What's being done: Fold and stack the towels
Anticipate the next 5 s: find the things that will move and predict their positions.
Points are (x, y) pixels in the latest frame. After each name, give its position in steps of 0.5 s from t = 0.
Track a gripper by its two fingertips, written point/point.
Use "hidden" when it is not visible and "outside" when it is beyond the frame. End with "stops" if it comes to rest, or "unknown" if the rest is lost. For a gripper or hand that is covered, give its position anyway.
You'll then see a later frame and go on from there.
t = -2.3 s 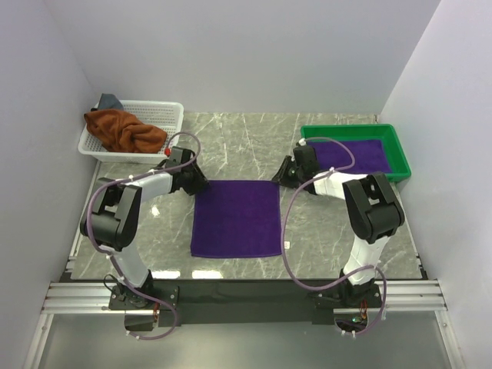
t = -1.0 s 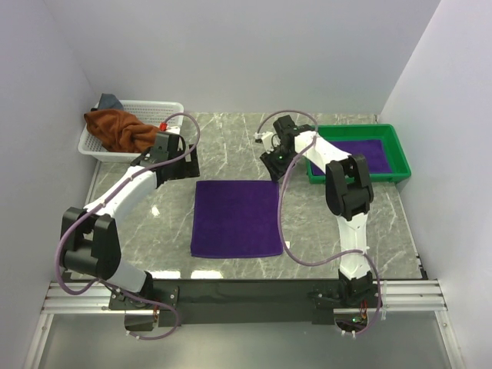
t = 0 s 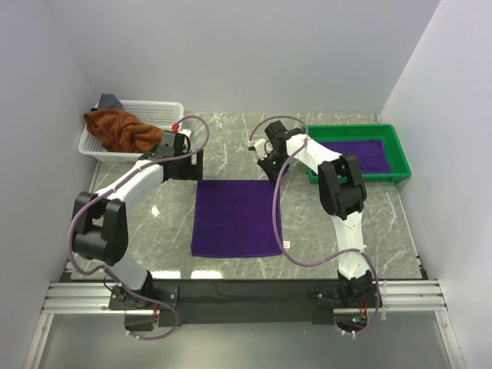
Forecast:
purple towel: (237, 219) (237, 219) (237, 219) (237, 218) (238, 217) (241, 209) (242, 196) (242, 194) (242, 200) (242, 202) (242, 206)
robot's left gripper: (177, 175)/(201, 176) (191, 173)/(207, 180) (197, 180)/(206, 184) (199, 181)/(204, 183) (202, 182)/(202, 182) (202, 177)/(202, 177) (202, 159)/(202, 159) (198, 163)/(198, 163) (199, 175)/(199, 175) (198, 183)/(198, 183) (198, 186)/(198, 186)
robot's right gripper: (273, 185)/(273, 185) (273, 185)/(273, 185) (273, 185)/(273, 185) (273, 185)/(273, 185) (274, 185)/(274, 185) (276, 175)/(276, 175) (277, 160)/(277, 160) (279, 164)/(279, 164) (284, 173)/(284, 173) (284, 181)/(284, 181) (284, 185)/(284, 185)

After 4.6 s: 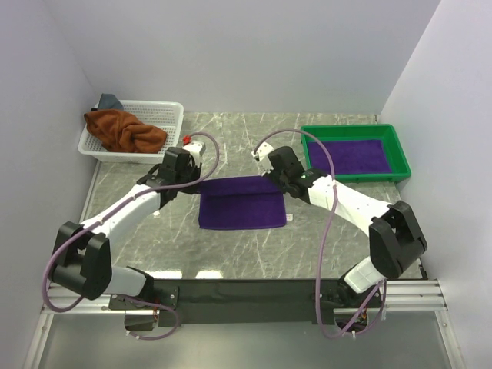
purple towel: (242, 203) (242, 207) (242, 208) (242, 209) (242, 209) (242, 210) (242, 210) (242, 210) (242, 210) (241, 211) (235, 213)
robot's left gripper: (198, 184)/(198, 184) (198, 187)/(198, 187) (200, 200)/(200, 200) (200, 205)/(200, 205) (199, 201)/(199, 201) (200, 204)/(200, 204) (199, 207)/(199, 207) (193, 212)/(205, 212) (200, 200)/(215, 197) (208, 225)/(209, 224) (194, 225)/(209, 217)
robot's right gripper: (284, 179)/(284, 179) (284, 190)/(284, 190) (283, 201)/(283, 201) (283, 205)/(283, 205) (284, 201)/(284, 201) (283, 207)/(283, 207) (284, 207)/(284, 207) (279, 220)/(286, 211) (271, 205)/(282, 200) (276, 224)/(286, 224) (279, 218)/(290, 219)

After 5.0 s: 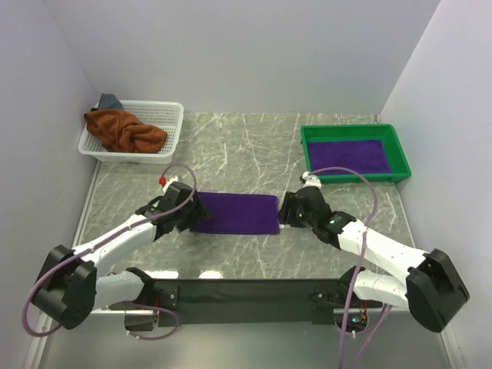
purple towel: (234, 213) (234, 213) (230, 211) (226, 211) (225, 211) (220, 214) stops
robot's left gripper: (194, 223)/(210, 214) (201, 196)/(204, 194) (194, 198)/(201, 192) (207, 196)/(222, 191) (225, 219)/(232, 218) (214, 227)/(227, 227) (244, 218)/(264, 224) (247, 229)/(261, 236) (254, 235)/(254, 235) (255, 234)/(255, 234) (256, 230)/(256, 230)
robot's right gripper: (278, 215)/(291, 216) (267, 190)/(272, 191) (276, 193)/(280, 194) (293, 180)/(301, 182) (302, 199)/(312, 200) (300, 205)/(311, 206) (300, 208)/(320, 210) (300, 209)/(321, 212) (295, 210)/(314, 214) (279, 211)/(292, 223) (258, 210)/(268, 224)

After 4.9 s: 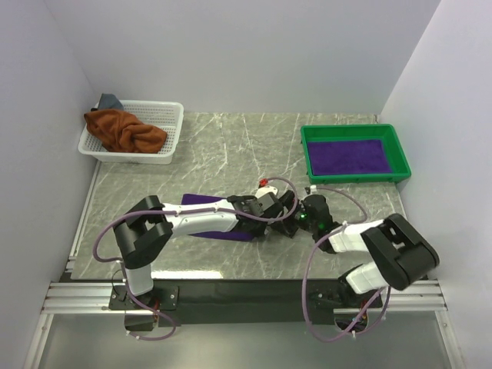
purple towel: (219, 218) (220, 218) (222, 218) (231, 210) (253, 189) (275, 169) (301, 158) (312, 153) (320, 150) (325, 149) (328, 148)
robot's left gripper: (257, 231)/(257, 231) (256, 228)/(256, 228) (259, 228)/(259, 228) (257, 228)/(269, 230) (239, 212)/(264, 214) (173, 176)/(197, 170) (164, 182)/(188, 174) (162, 185)/(185, 176) (163, 187)/(186, 178) stops
robot's right gripper: (260, 211)/(270, 224) (253, 204)/(260, 220) (250, 207)/(256, 221) (256, 220)/(256, 220) (263, 201)/(263, 201) (287, 157)/(287, 157) (319, 139)/(319, 139) (335, 131)/(335, 131) (343, 129)/(343, 129) (354, 126)/(354, 126) (357, 125)/(357, 125)

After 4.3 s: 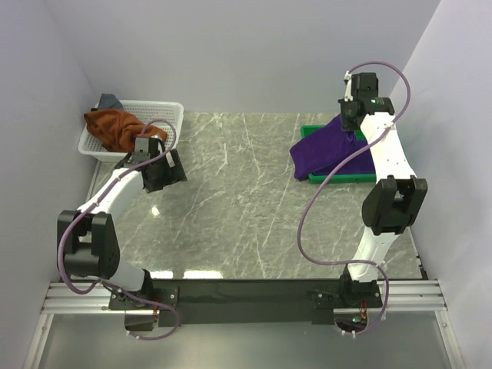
purple towel: (324, 149) (327, 148) (330, 148) (333, 147) (339, 149) (344, 153) (348, 157) stops
robot's left gripper: (163, 187)/(186, 179) (164, 189)/(186, 180) (164, 189)/(187, 181) (164, 190)/(187, 181) (165, 190)/(187, 182) (165, 191)/(188, 182) (166, 191)/(188, 182) (166, 191)/(188, 182) (167, 191)/(189, 182) (167, 191)/(189, 183) (152, 171)/(176, 161)
robot's right gripper: (348, 128)/(348, 128) (357, 125)/(357, 125) (358, 125)/(358, 125) (361, 127)/(361, 127) (364, 127)/(364, 127) (363, 131)/(363, 131) (362, 141)/(362, 141) (366, 147)/(368, 146) (374, 147)/(381, 146) (382, 148)/(396, 146) (371, 111)/(397, 122)

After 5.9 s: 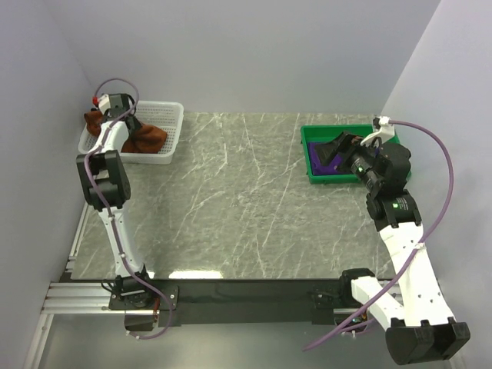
rust-orange towel: (125, 131) (122, 114) (127, 99) (199, 145) (250, 202) (255, 219) (258, 227) (255, 225) (248, 215) (237, 200) (237, 201)
robot's left gripper: (121, 140)/(133, 131) (120, 122)/(120, 122) (106, 75)/(106, 75) (204, 106)/(204, 106) (205, 217)/(226, 215) (200, 231)/(217, 228) (202, 227)/(215, 225) (209, 218)/(209, 218) (202, 217)/(202, 217) (216, 175)/(216, 175) (219, 162)/(219, 162)
robot's right gripper: (315, 145)/(336, 149) (316, 145)/(338, 149) (317, 148)/(338, 151) (315, 155)/(336, 156) (287, 188)/(306, 186) (278, 224)/(297, 221) (276, 225)/(294, 222) (268, 235)/(285, 230) (246, 197)/(262, 191) (264, 217)/(280, 213) (261, 219)/(275, 223)

